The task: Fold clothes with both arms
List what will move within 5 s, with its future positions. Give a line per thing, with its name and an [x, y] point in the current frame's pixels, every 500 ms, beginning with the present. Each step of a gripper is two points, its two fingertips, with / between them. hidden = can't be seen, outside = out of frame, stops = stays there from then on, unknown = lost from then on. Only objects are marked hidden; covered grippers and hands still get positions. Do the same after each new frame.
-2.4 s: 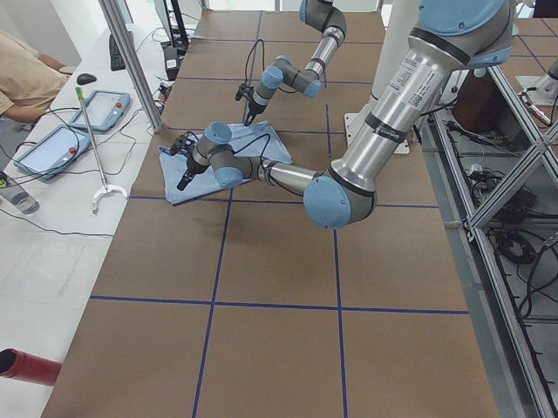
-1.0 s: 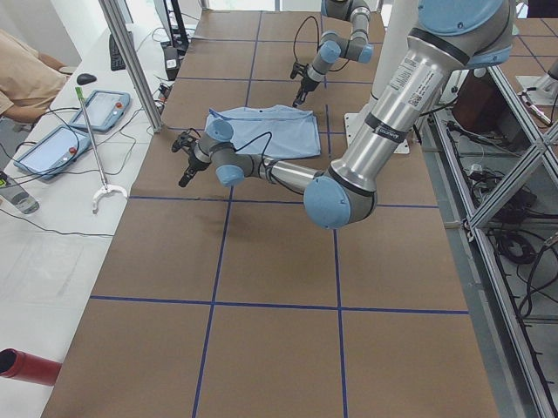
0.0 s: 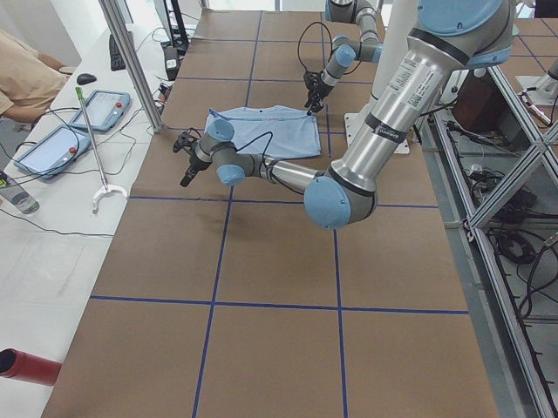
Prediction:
robot's right gripper: [308, 115]/[306, 108] [308, 114]/[306, 110] [313, 116]/[310, 112] [310, 114]/[309, 112] [306, 109]/[306, 109] [309, 105]/[309, 105] [316, 108]/[316, 107] [313, 109]/[312, 102] [301, 109]/[298, 96] [300, 112]/[296, 98] [296, 109]/[293, 96]

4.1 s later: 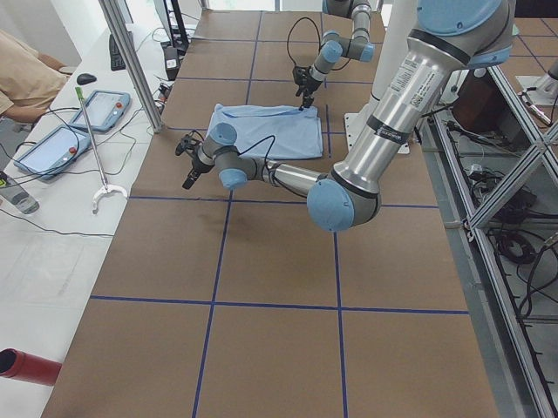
robot's left gripper: [186, 187]/[196, 172] [186, 187]/[196, 172] [186, 187]/[197, 172] [186, 187]/[197, 171] [186, 186]/[197, 171] [187, 187]/[198, 171] [188, 189]/[199, 173] [188, 188]/[199, 173] [197, 179]/[207, 162] [242, 162]/[247, 142] [290, 156]/[289, 135]
robot's right gripper: [300, 110]/[297, 97] [299, 112]/[296, 98] [294, 108]/[291, 94] [283, 98]/[281, 84] [269, 103]/[269, 89] [255, 113]/[256, 98] [254, 113]/[254, 98] [252, 106]/[251, 91] [255, 98]/[255, 86] [270, 90]/[273, 83] [286, 86]/[291, 83]

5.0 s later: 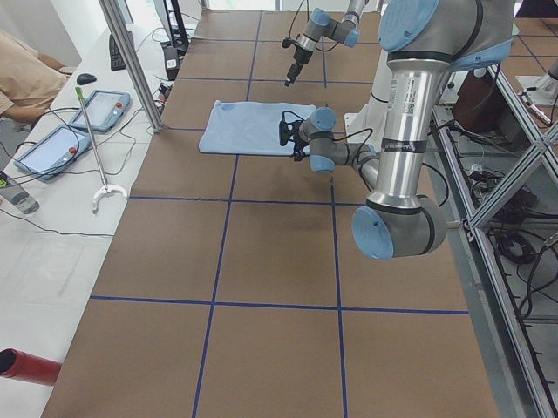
robot's left gripper: [292, 156]/[291, 136] [309, 155]/[305, 140] [310, 155]/[305, 141] [312, 155]/[307, 141] [315, 155]/[310, 141] [315, 154]/[310, 142] [314, 153]/[311, 142] [313, 149]/[313, 146] stops
robot's right gripper: [286, 86]/[291, 83] [288, 87]/[293, 84] [288, 87]/[293, 84] [288, 87]/[293, 84] [288, 87]/[293, 84] [287, 87]/[292, 84] [287, 87]/[292, 84] [290, 89]/[295, 87] [300, 99]/[308, 97] [311, 111]/[319, 109] [311, 114]/[319, 112]

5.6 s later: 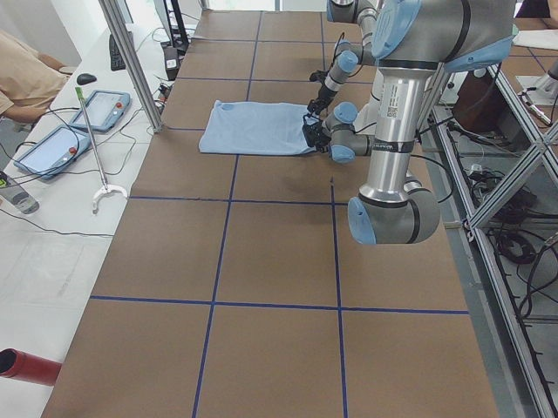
light blue shirt: [262, 129] [262, 129] [262, 129] [267, 128] [272, 129] [279, 133] [283, 136] [280, 136] stops
robot's left gripper: [313, 146]/[312, 145] [312, 146]/[312, 145] [313, 146]/[312, 145] [315, 134]/[315, 133] [329, 103]/[329, 102] [324, 107]/[323, 106] [295, 122]/[295, 121] [269, 136]/[269, 135] [257, 144]/[257, 144] [256, 146]/[256, 146] [254, 145]/[255, 134]
robot's right gripper: [308, 117]/[316, 115] [308, 118]/[316, 116] [310, 117]/[311, 117] [309, 110]/[310, 110] [325, 82]/[325, 82] [322, 82]/[322, 82] [293, 99]/[293, 98] [271, 107]/[271, 107] [264, 109]/[265, 109] [261, 113]/[262, 113] [259, 115]/[264, 110]

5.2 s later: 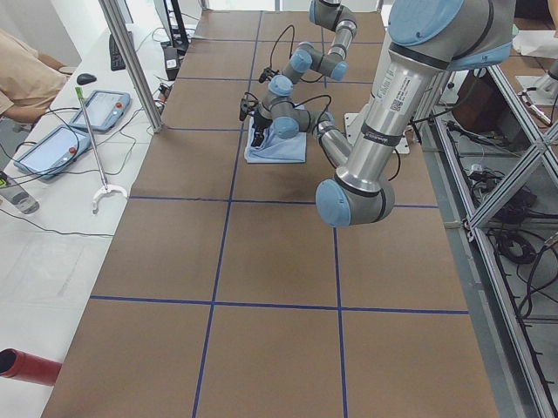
robot's left gripper: [253, 145]/[254, 131] [252, 145]/[254, 128] [252, 146]/[254, 128] [253, 146]/[254, 128] [254, 149]/[255, 132] [263, 155]/[264, 139] [262, 159]/[263, 143] [258, 159]/[258, 144] [232, 166]/[234, 152] [219, 162]/[222, 146] [237, 153]/[237, 140]
robot's right gripper: [261, 116]/[267, 109] [270, 123]/[273, 110] [264, 122]/[266, 108] [243, 108]/[244, 93] [234, 104]/[235, 90] stops

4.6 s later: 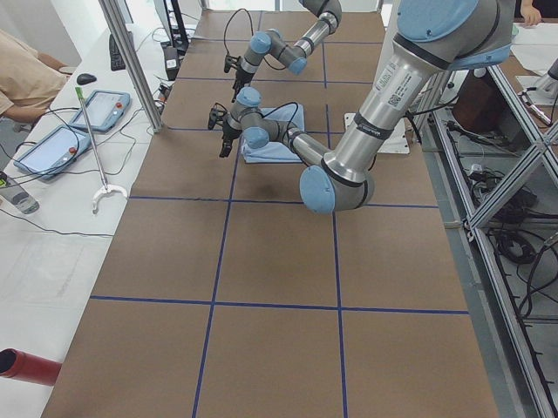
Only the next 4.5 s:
robot's left gripper: [222, 157]/[224, 141] [240, 151]/[240, 143] [245, 152]/[245, 144] [246, 152]/[246, 150] [246, 155]/[246, 155] [241, 157]/[241, 156] [235, 158]/[237, 147] [235, 159]/[237, 142] stops
robot's right gripper: [234, 103]/[235, 90] [234, 103]/[235, 90] [234, 103]/[235, 90] [234, 103]/[235, 90] [234, 103]/[235, 90] [234, 103]/[235, 90] [239, 107]/[241, 95] [250, 117]/[251, 108] [252, 119]/[253, 112] [251, 118]/[252, 114]

